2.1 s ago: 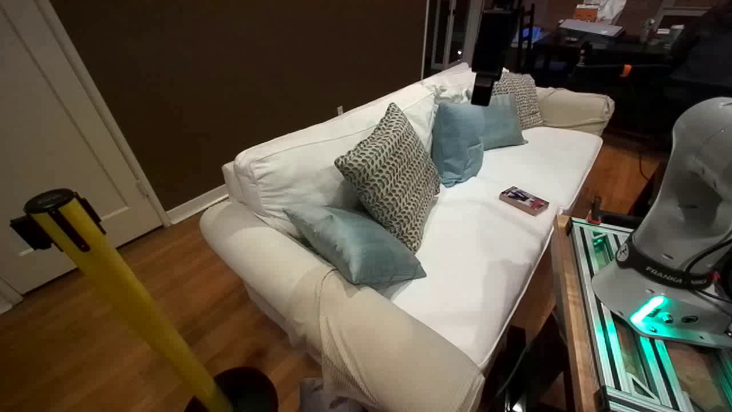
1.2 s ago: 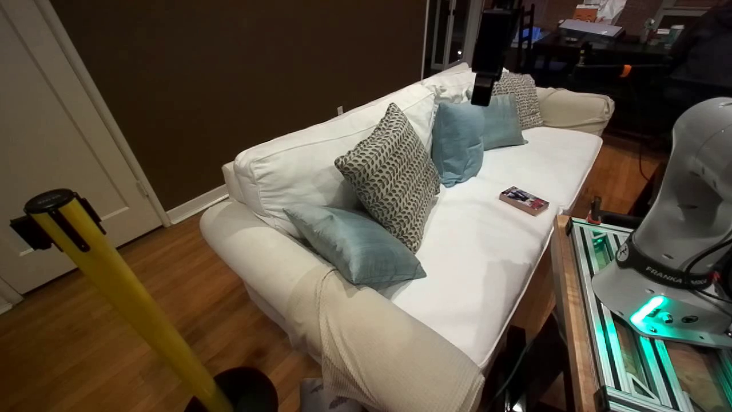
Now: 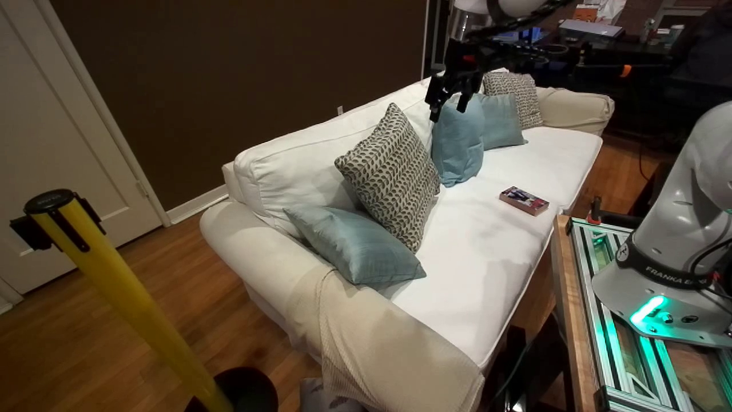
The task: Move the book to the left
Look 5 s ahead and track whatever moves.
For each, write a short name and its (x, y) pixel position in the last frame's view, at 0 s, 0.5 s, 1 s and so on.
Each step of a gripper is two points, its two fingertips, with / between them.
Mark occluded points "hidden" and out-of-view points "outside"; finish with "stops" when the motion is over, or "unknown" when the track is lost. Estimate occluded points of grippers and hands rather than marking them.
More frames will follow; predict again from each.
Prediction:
gripper: (459, 111)/(435, 121) (476, 130)/(453, 140) (500, 153)/(478, 165) (499, 152)/(477, 164) (497, 148)/(474, 157) (500, 165)/(477, 172) (513, 176)/(490, 179) (524, 187)/(503, 185) (524, 188)/(503, 186) (517, 184)/(496, 181) (518, 189)/(498, 186)

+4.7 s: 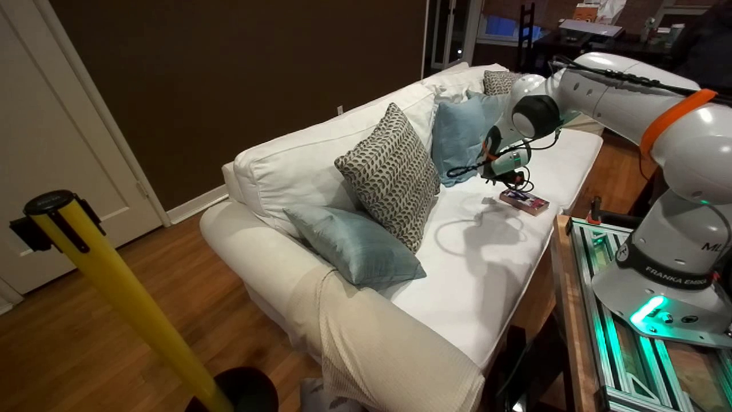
gripper: (517, 187)/(496, 184) (521, 191)/(502, 187) (525, 192)/(505, 189) (520, 195)/(500, 191) (523, 198)/(502, 195) (526, 199)/(506, 197) (526, 200)/(506, 197) (526, 201)/(505, 198) (523, 201)/(507, 199) (516, 198)/(509, 197) (509, 192)/(505, 192)

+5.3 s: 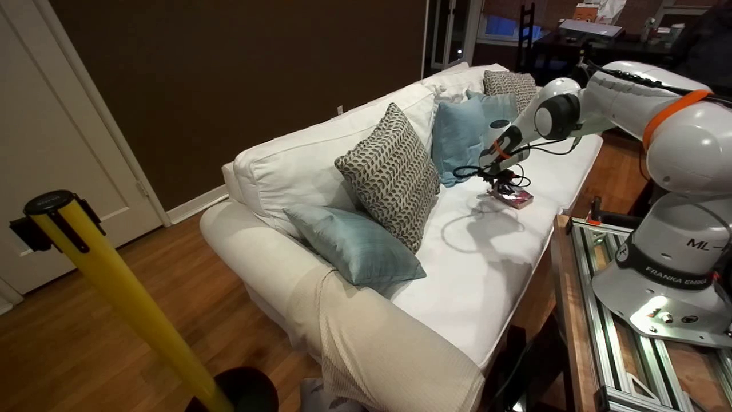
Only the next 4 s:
paperback book: (511, 196) (490, 194) (480, 198) (473, 205) (464, 215) (453, 232) stops
gripper: (500, 187)/(495, 187) (481, 188)/(476, 188) (476, 193)/(472, 194) (477, 199)/(473, 201) (471, 205)/(468, 210) (481, 208)/(470, 223) (504, 187)/(488, 201) (522, 165)/(507, 178) (520, 156)/(506, 169)

